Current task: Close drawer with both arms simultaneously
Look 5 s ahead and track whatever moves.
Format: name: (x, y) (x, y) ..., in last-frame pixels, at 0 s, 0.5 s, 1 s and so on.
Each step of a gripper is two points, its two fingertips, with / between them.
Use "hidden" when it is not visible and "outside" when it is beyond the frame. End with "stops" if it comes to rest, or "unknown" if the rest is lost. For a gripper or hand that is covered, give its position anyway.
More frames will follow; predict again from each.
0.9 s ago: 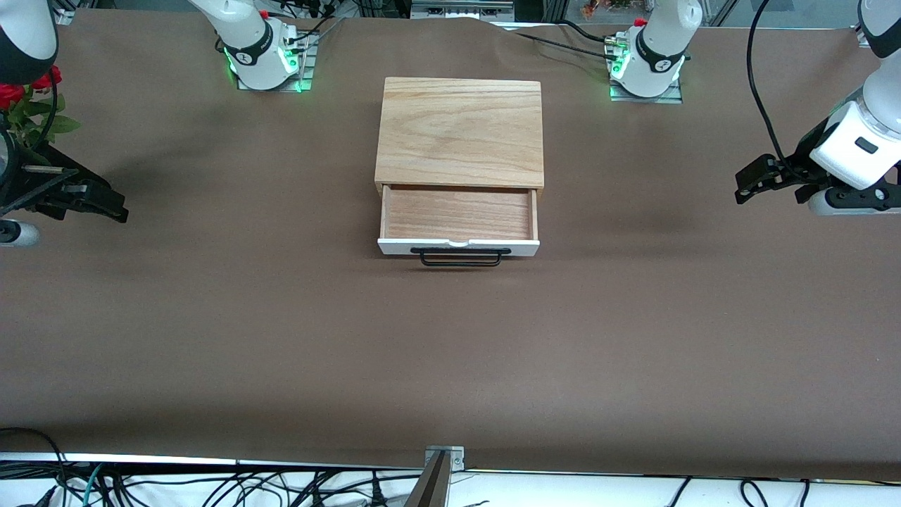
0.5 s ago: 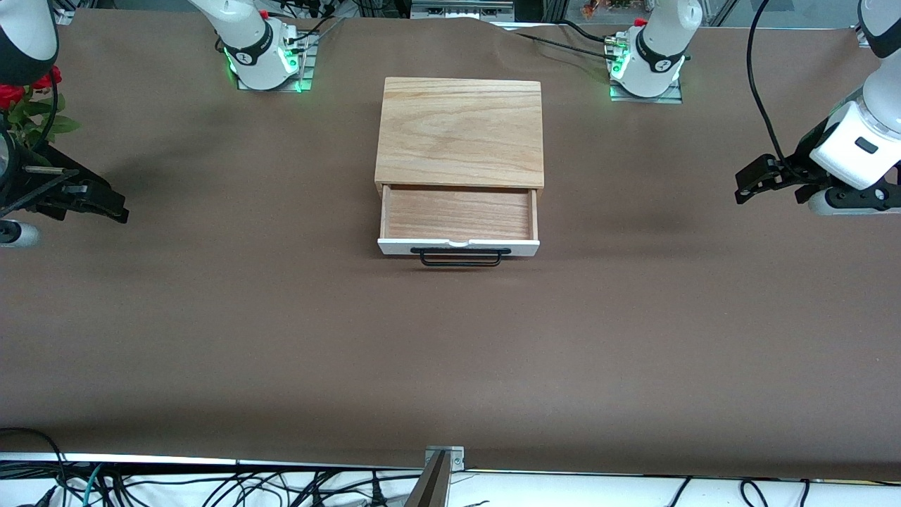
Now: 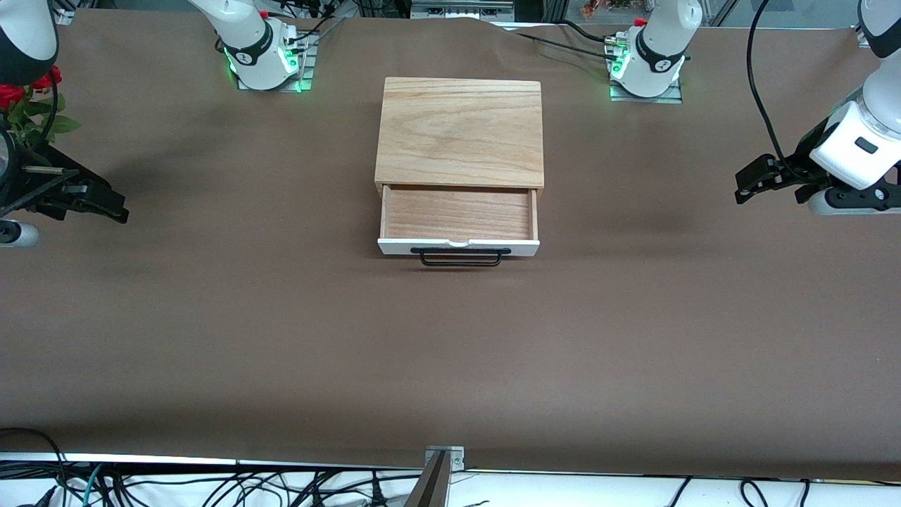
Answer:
robot's left gripper: (738, 198)/(794, 197) (738, 198)/(794, 197) (735, 193)/(790, 192) (730, 194)/(785, 194) (730, 194)/(785, 194) (710, 185)/(765, 186) (634, 205)/(682, 214) (527, 240)/(570, 249) (500, 263)/(540, 270) (485, 256)/(523, 264) (483, 252)/(521, 259)
robot's right gripper: (68, 216)/(125, 219) (68, 216)/(125, 219) (68, 216)/(125, 219) (69, 216)/(125, 219) (69, 217)/(126, 219) (101, 223)/(151, 224) (187, 256)/(236, 250) (294, 286)/(338, 274) (349, 290)/(390, 276) (381, 282)/(419, 268) (389, 270)/(427, 257)

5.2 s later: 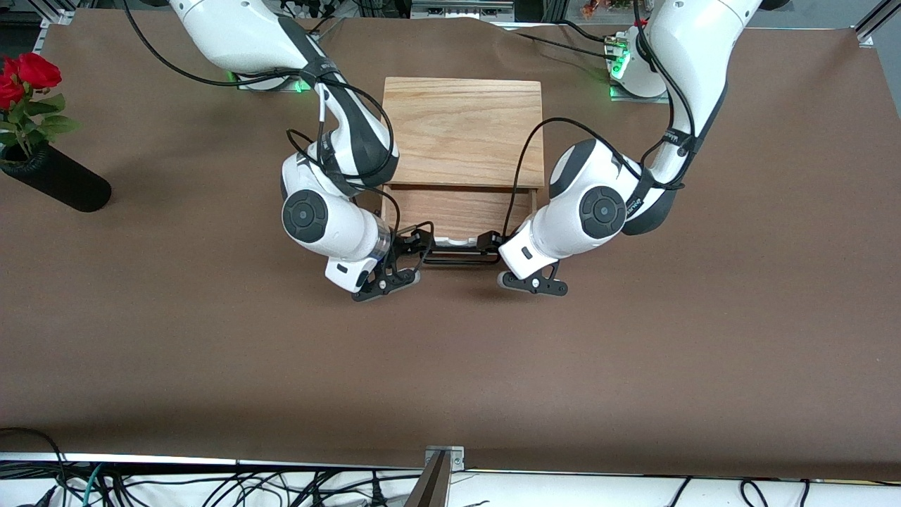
white wooden drawer: (459, 218) (459, 214) (459, 208) (459, 202) (459, 197) stops
robot's left gripper: (483, 251)/(521, 258) (482, 245)/(520, 252) (483, 232)/(521, 240) (482, 216)/(520, 224) (482, 199)/(519, 207) (482, 195)/(519, 202) (483, 195)/(520, 202) (496, 200)/(535, 208) (573, 229)/(623, 237) (687, 228)/(744, 225) (730, 196)/(788, 188)
robot's right gripper: (392, 264)/(428, 250) (391, 257)/(427, 243) (397, 246)/(433, 231) (402, 228)/(438, 215) (401, 217)/(437, 204) (399, 212)/(435, 199) (399, 212)/(435, 199) (402, 225)/(439, 211) (340, 270)/(383, 260) (223, 288)/(272, 287) (147, 269)/(201, 273)

